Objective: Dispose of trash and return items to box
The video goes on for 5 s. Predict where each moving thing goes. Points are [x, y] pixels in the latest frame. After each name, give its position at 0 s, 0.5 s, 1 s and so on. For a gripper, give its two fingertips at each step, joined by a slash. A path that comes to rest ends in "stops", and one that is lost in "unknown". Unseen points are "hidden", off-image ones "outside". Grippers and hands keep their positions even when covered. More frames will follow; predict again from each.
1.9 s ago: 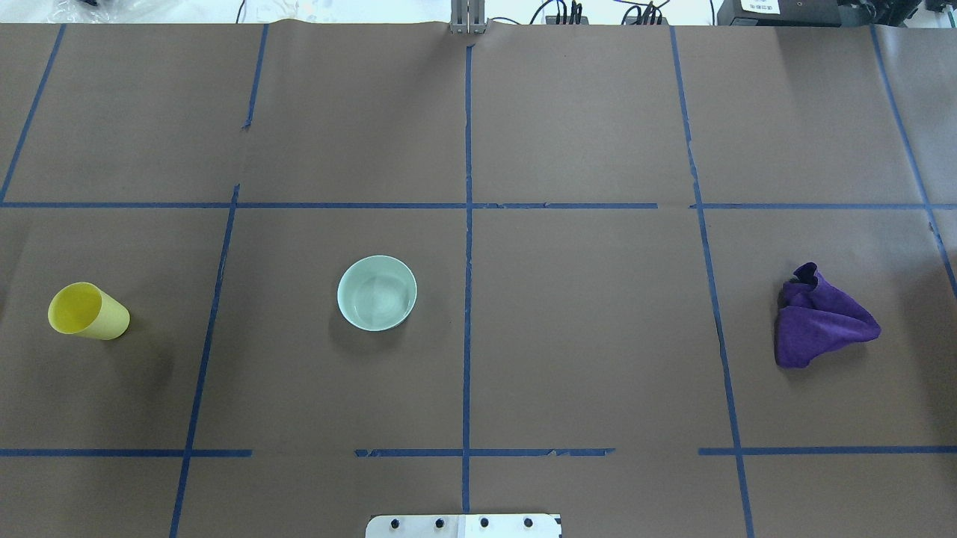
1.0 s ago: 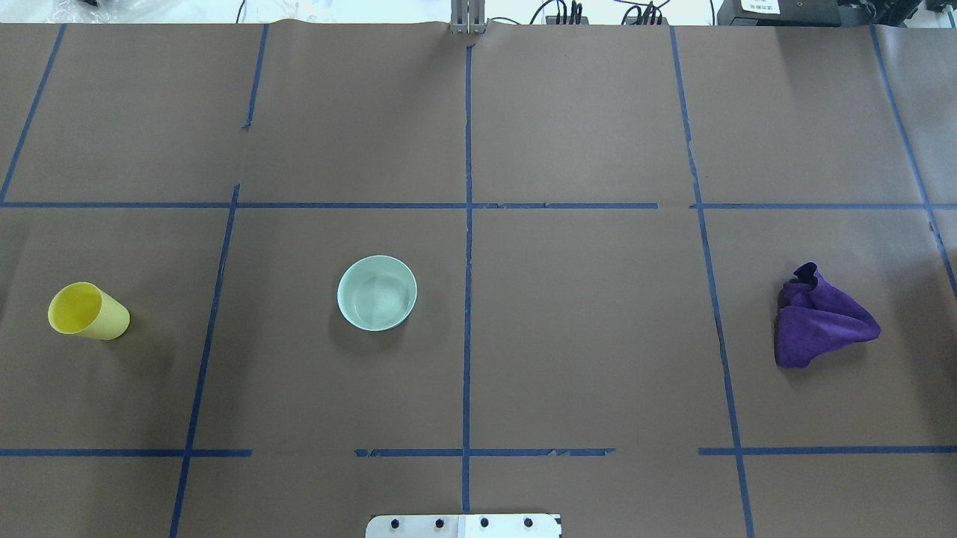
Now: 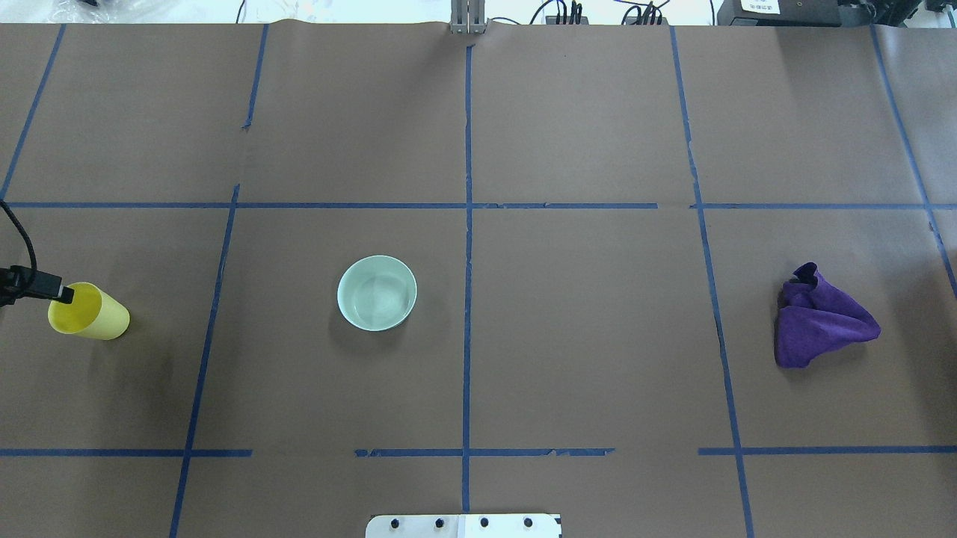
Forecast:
yellow cup: [88, 311] [88, 311] [90, 311] [97, 303] [69, 262] [3, 208] hidden hidden hidden hidden hidden
purple cloth: [821, 318] [821, 318] [821, 318] [821, 318] [821, 318] [821, 318] [821, 318] [821, 318] [821, 319] [821, 318] [832, 298]
robot's left gripper: [16, 296]/[68, 297] [32, 305]/[83, 306] [58, 315]/[87, 317] [75, 306]/[76, 306] [50, 268]/[52, 268] outside outside outside outside outside outside
robot's right gripper: outside outside outside outside outside [880, 251]/[931, 254] [822, 293]/[872, 289] [792, 325]/[842, 316] [798, 341]/[848, 331] [808, 343]/[839, 337] [823, 329]/[828, 328]

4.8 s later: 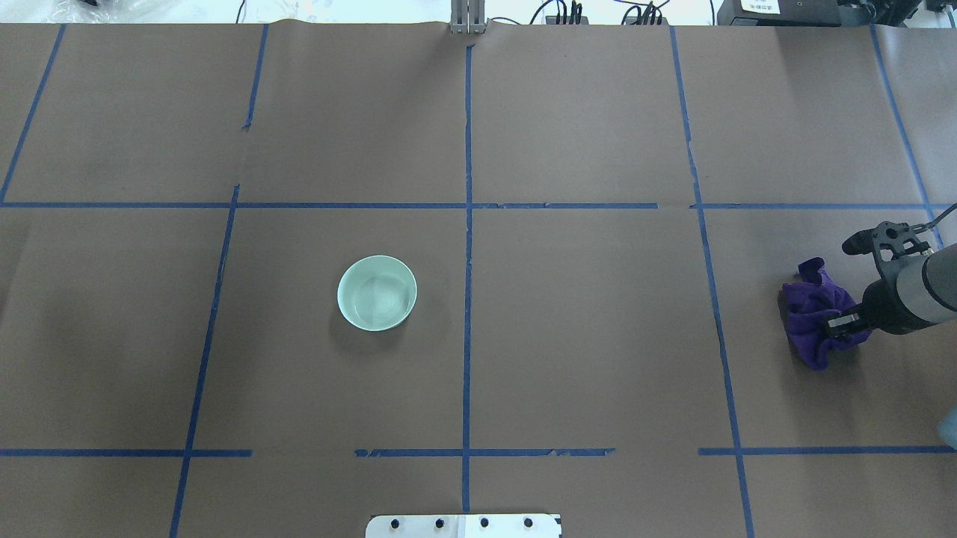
purple cloth: [821, 315] [846, 277] [872, 239] [909, 203] [927, 180] [946, 157] [955, 148] hidden hidden hidden hidden
robot's left gripper: outside outside outside outside outside outside outside outside outside outside/[47, 219] [66, 258]/[118, 252]
robot's right gripper: [817, 338]/[827, 335] [838, 309]/[843, 308] [883, 262]/[888, 262] [931, 223]/[936, 223] outside outside outside outside outside outside outside

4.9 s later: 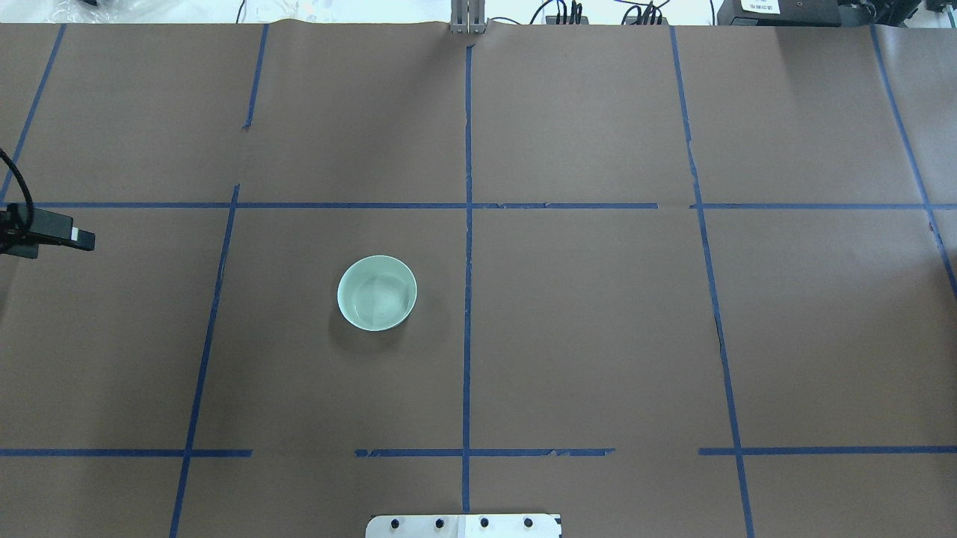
pale green bowl: [377, 293] [377, 293] [377, 293] [377, 293] [377, 293] [379, 298] [378, 296] [339, 244] [297, 202] [104, 155] hidden
robot's left gripper: [50, 252]/[102, 246] [148, 284]/[200, 275] [245, 305]/[299, 292] [299, 311]/[354, 298] [313, 313]/[361, 302] [328, 322]/[366, 314] [349, 311]/[350, 311] [298, 251]/[300, 250] [206, 184]/[208, 184] [54, 149]/[57, 149] outside

